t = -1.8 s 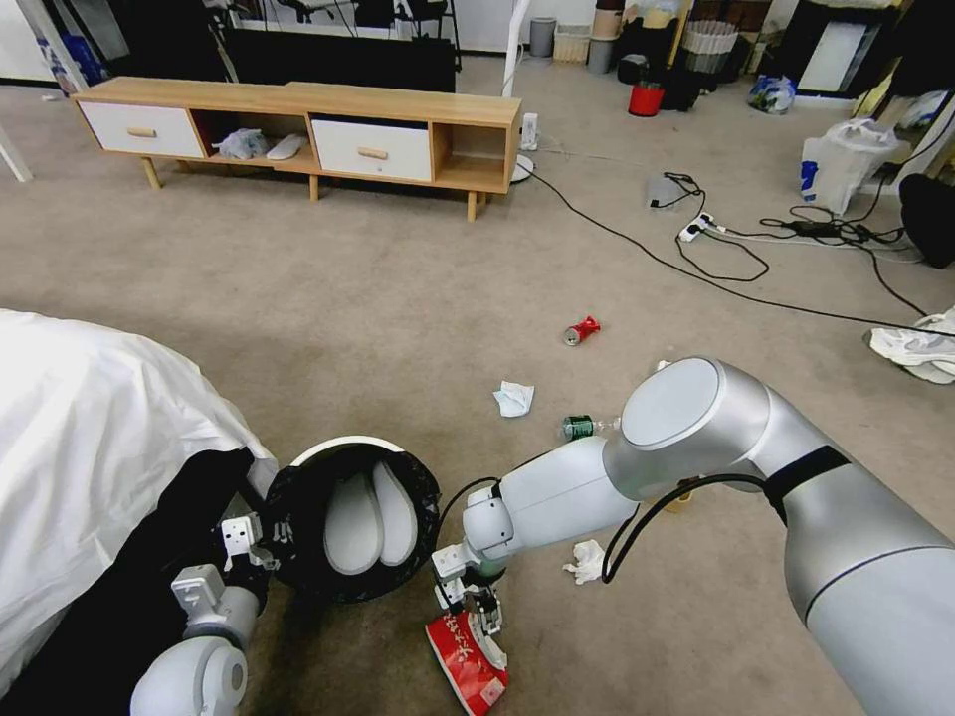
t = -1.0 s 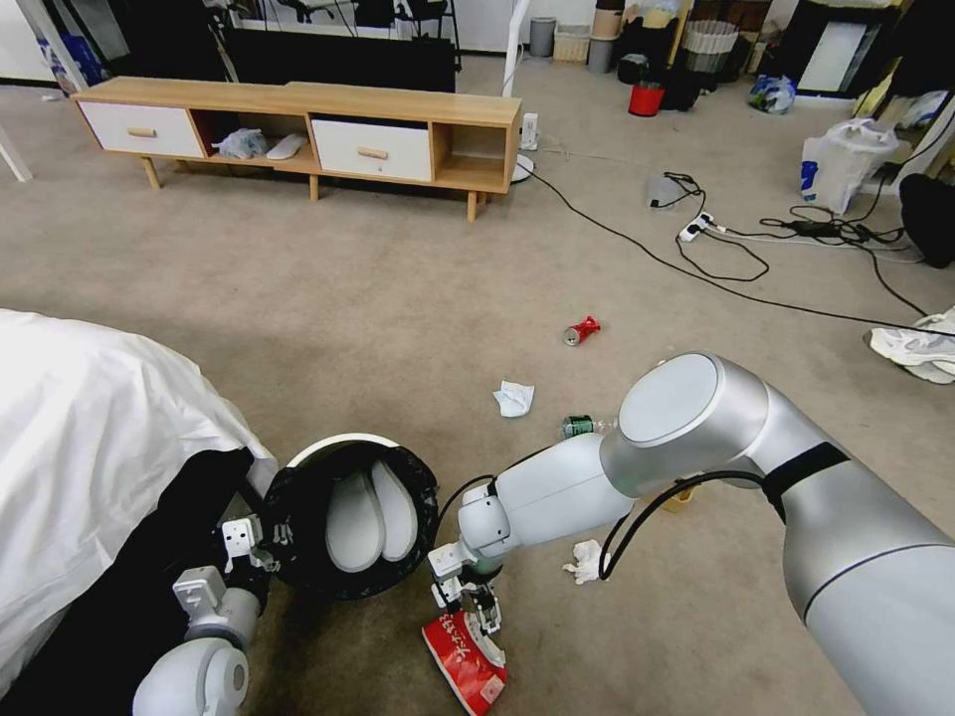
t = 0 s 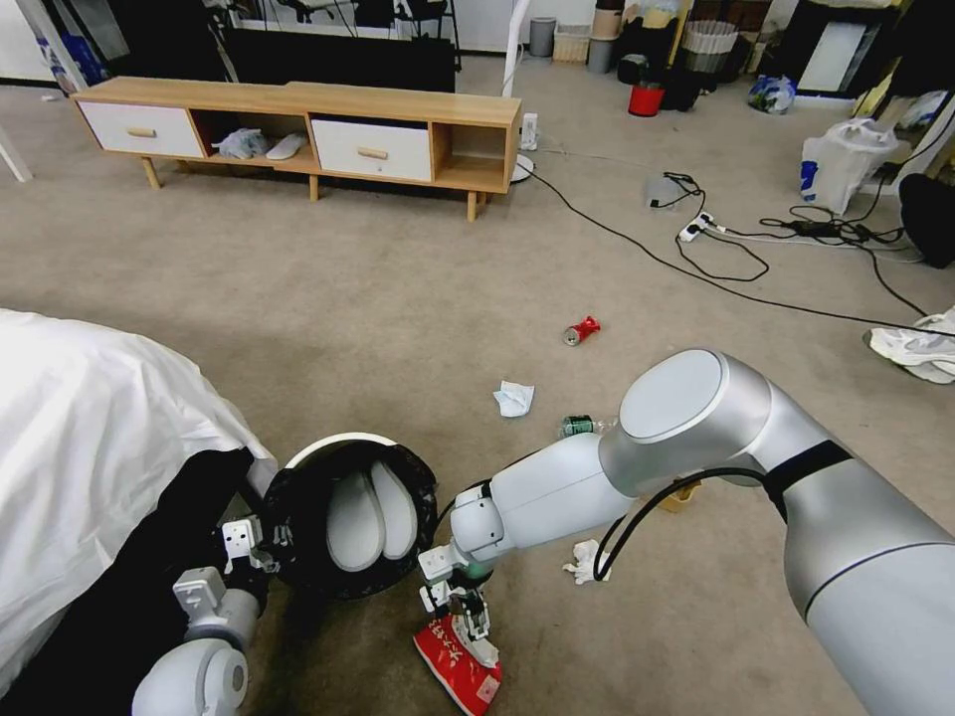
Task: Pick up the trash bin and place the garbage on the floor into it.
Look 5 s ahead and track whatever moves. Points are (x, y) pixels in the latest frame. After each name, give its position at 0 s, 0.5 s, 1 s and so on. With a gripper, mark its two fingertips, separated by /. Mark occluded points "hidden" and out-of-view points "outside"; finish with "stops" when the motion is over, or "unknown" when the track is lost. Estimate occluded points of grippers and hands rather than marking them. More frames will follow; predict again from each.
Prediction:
white trash bin with black liner: (351, 516) (350, 515) (350, 515) (351, 516) (347, 518) (347, 519) (347, 519) (346, 519) (345, 519) (337, 519) (329, 518)
robot's left gripper: (289, 511)/(289, 511) (288, 513)/(289, 513) (294, 514)/(294, 514) (291, 515)/(291, 515) (282, 517)/(283, 517) (284, 517)/(284, 517) (283, 519)/(283, 519) (282, 519)/(283, 519) (280, 518)/(280, 518) (274, 518)/(274, 518) (267, 517)/(267, 517)
robot's right gripper: (445, 586)/(468, 639) (443, 572)/(464, 624) (440, 566)/(461, 618) (443, 578)/(465, 630) (443, 579)/(467, 631) (440, 569)/(464, 620) (440, 572)/(464, 623) (437, 572)/(461, 623) (433, 573)/(457, 625) (431, 576)/(454, 628) (425, 573)/(438, 629)

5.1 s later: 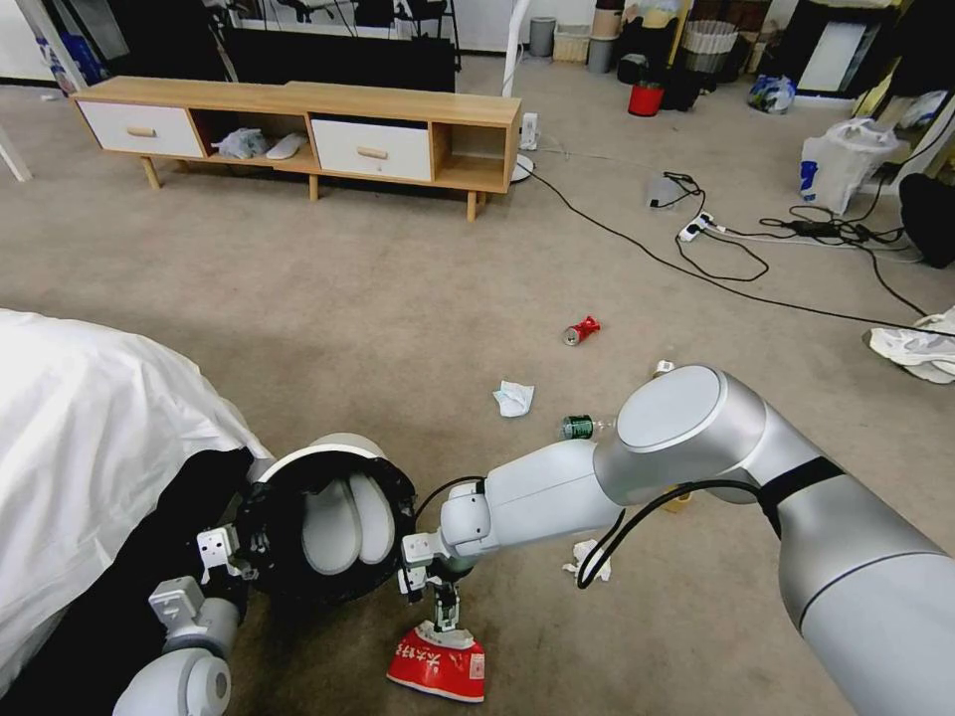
flattened red paper noodle cup: (439, 662) (439, 662) (439, 662) (439, 662) (439, 662) (438, 659) (436, 654) (433, 648) (428, 637) (422, 625) (460, 608)
robot's left gripper: (264, 517)/(265, 517) (260, 516)/(260, 516) (255, 519)/(255, 519) (249, 521)/(249, 521) (248, 524)/(249, 524) (245, 527)/(245, 527) (247, 530)/(247, 530) (248, 531)/(248, 531) (251, 529)/(251, 529) (244, 518)/(244, 518) (234, 500)/(234, 500)
robot's right gripper: (424, 573)/(435, 629) (422, 560)/(431, 617) (420, 558)/(427, 615) (419, 587)/(422, 648) (420, 594)/(423, 655) (420, 599)/(423, 660) (422, 600)/(424, 654) (421, 618)/(422, 633) (415, 627)/(415, 627) (406, 621)/(406, 621) (428, 578)/(428, 578)

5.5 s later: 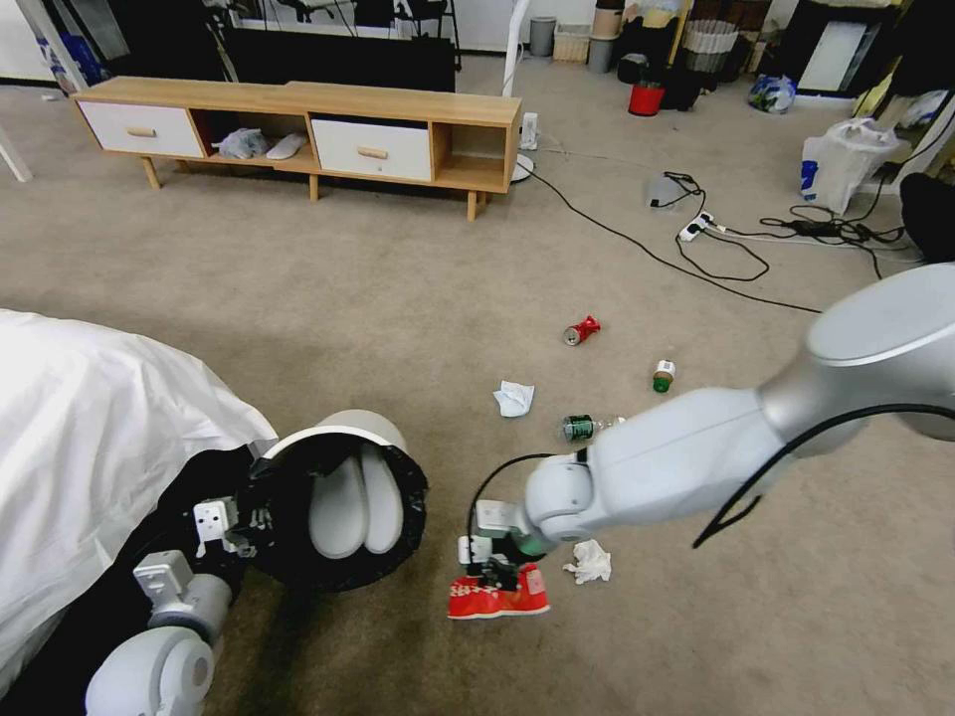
white trash bin with black liner: (337, 501) (370, 523) (396, 536) (415, 539) (433, 537) (440, 526) (453, 524) (483, 535) (512, 545) (527, 556) (524, 570)
flattened red paper noodle cup: (498, 591) (521, 571) (538, 553) (535, 531) (523, 503) (528, 491) (523, 493) (499, 501) (486, 515) (485, 529) (497, 533)
robot's left gripper: (274, 491)/(274, 490) (315, 500)/(315, 500) (339, 513)/(339, 513) (357, 518)/(358, 518) (377, 521)/(377, 521) (381, 508)/(381, 508) (397, 503)/(397, 503) (423, 517)/(423, 517) (452, 521)/(453, 521) (471, 528)/(471, 528) (464, 539)/(464, 539)
robot's right gripper: (484, 582)/(484, 582) (513, 558)/(513, 559) (526, 539)/(526, 540) (536, 518)/(536, 518) (517, 484)/(517, 485) (541, 479)/(541, 480) (531, 474)/(531, 474) (503, 483)/(503, 483) (495, 493)/(495, 494) (498, 512)/(498, 512) (509, 516)/(509, 517)

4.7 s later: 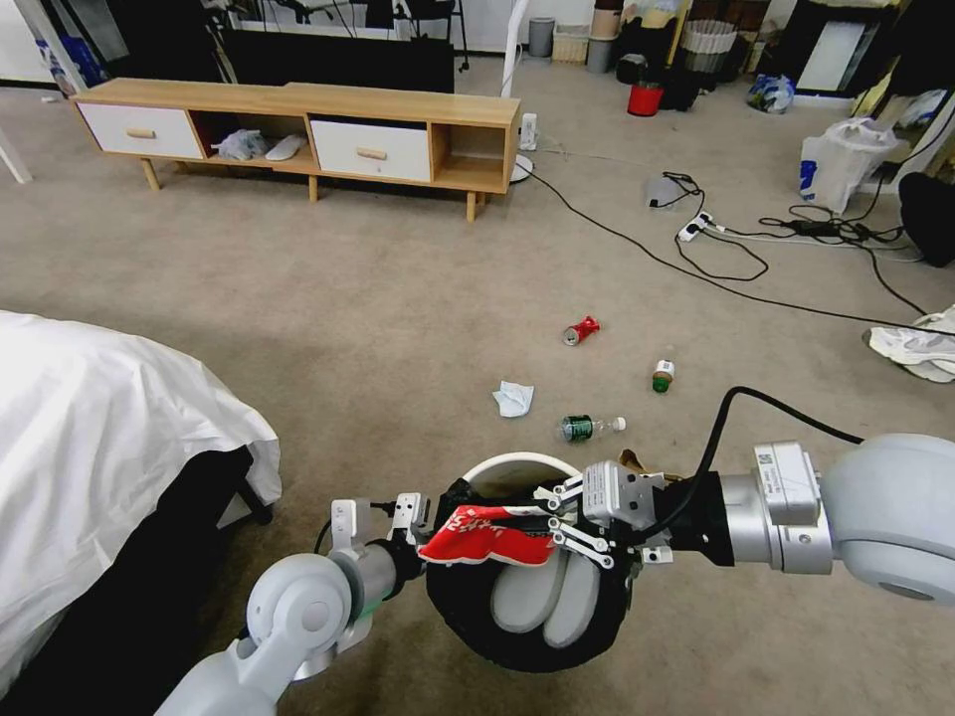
white trash bin with black liner: (530, 561) (527, 568) (535, 564) (539, 562) (534, 563) (515, 564) (479, 565) (462, 556) (442, 540) (441, 526) (446, 521)
flattened red paper noodle cup: (488, 534) (496, 542) (511, 552) (537, 548) (534, 553) (515, 556) (482, 551) (465, 540) (445, 524) (445, 513) (449, 509)
robot's left gripper: (468, 533)/(468, 533) (468, 540)/(468, 540) (474, 537)/(474, 537) (477, 537)/(477, 537) (469, 545)/(469, 545) (448, 548)/(448, 548) (416, 552)/(416, 552) (398, 540)/(399, 539) (377, 530)/(377, 530) (382, 518)/(382, 518) (385, 512)/(385, 512)
robot's right gripper: (502, 518)/(502, 518) (514, 521)/(514, 522) (516, 507)/(513, 557) (522, 495)/(519, 573) (525, 445)/(514, 536) (550, 399)/(526, 500) (617, 350)/(575, 432) (674, 355)/(620, 416) (677, 404)/(623, 452) (690, 433)/(639, 469) (674, 446)/(625, 462)

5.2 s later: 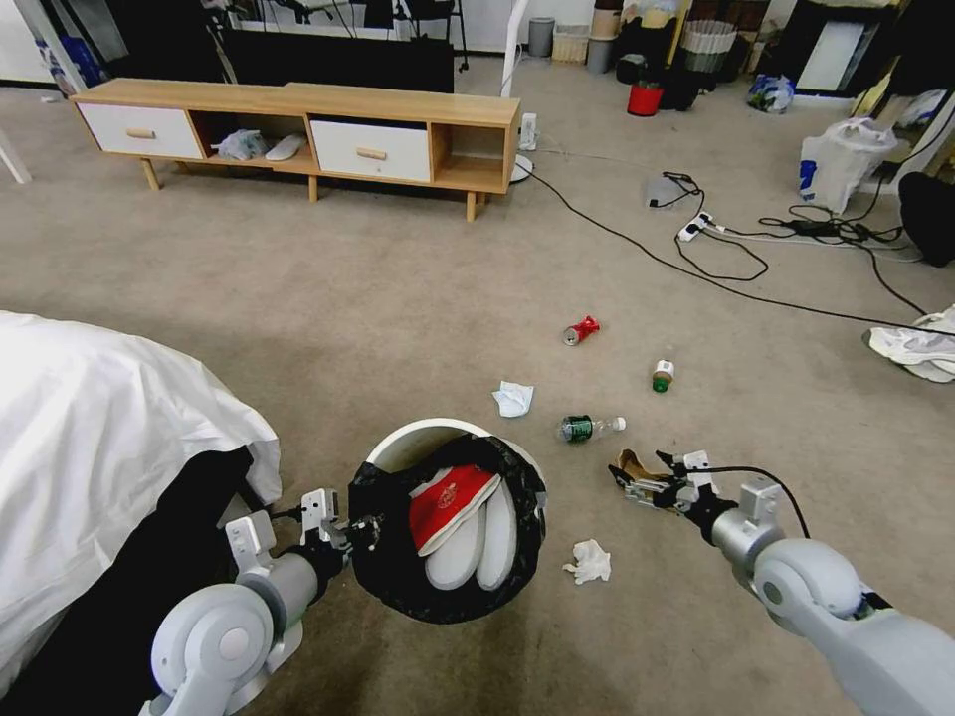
white trash bin with black liner: (448, 519) (448, 509) (445, 503) (439, 502) (437, 503) (437, 506) stops
robot's right gripper: (662, 453)/(615, 466) (632, 466)/(588, 475) (615, 505)/(568, 503) (617, 530)/(568, 522) (606, 541)/(559, 527) (608, 555)/(561, 539) (612, 561)/(566, 545) (626, 564)/(580, 548) (657, 574)/(608, 557) (645, 572)/(596, 556) (622, 569)/(574, 555)

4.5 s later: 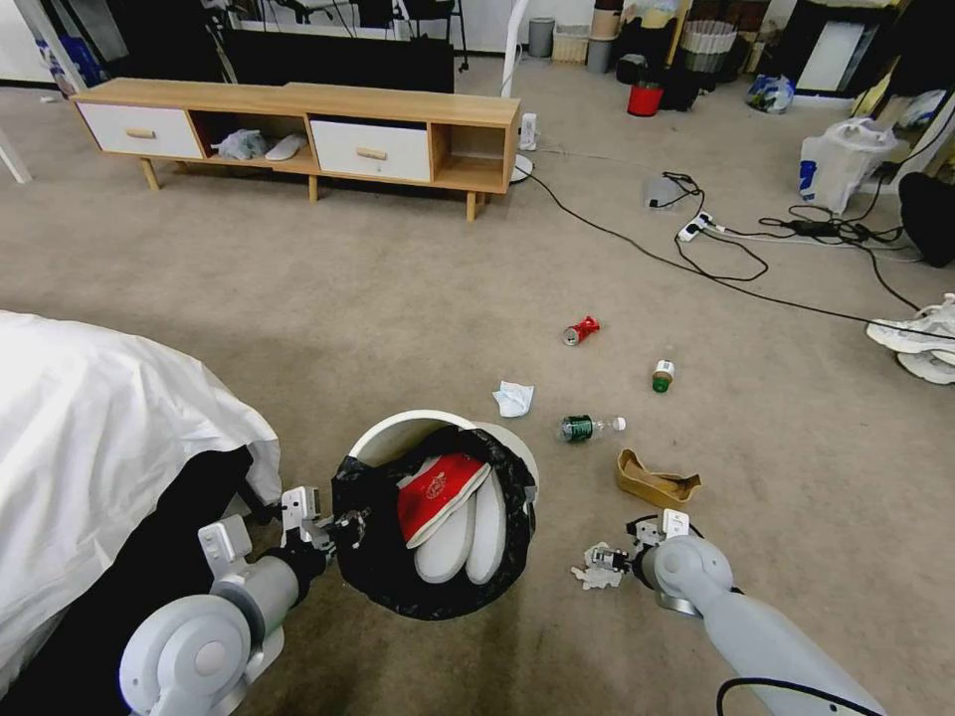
white trash bin with black liner: (436, 513) (434, 512) (432, 511) (431, 510) (433, 511) (436, 512) (440, 521) (448, 547) (482, 576) (504, 569) (527, 562)
flattened red paper noodle cup: (440, 498) (438, 497) (437, 496) (436, 495) (438, 496) (440, 497) (445, 504) (451, 533) (482, 565) (503, 563) (524, 560)
crumpled white tissue: (598, 567) (592, 565) (586, 563) (580, 561) (589, 554) (598, 547) (631, 516) (692, 467) (654, 395) (616, 413) (578, 431)
robot's left gripper: (375, 503)/(375, 503) (374, 503)/(374, 503) (372, 502)/(373, 502) (371, 501)/(371, 501) (372, 502)/(372, 502) (375, 503)/(376, 502) (379, 513)/(380, 513) (388, 538)/(388, 537) (415, 567)/(415, 567) (440, 577)/(440, 576) (457, 568)/(457, 568)
robot's right gripper: (645, 572)/(596, 556) (622, 569)/(574, 555) (613, 565)/(565, 552) (596, 560)/(566, 552) (591, 555)/(587, 554) (603, 546)/(602, 546) (641, 512)/(640, 512) (697, 461)/(696, 461) (657, 394)/(657, 394) (621, 381)/(620, 381) (577, 416)/(577, 416)

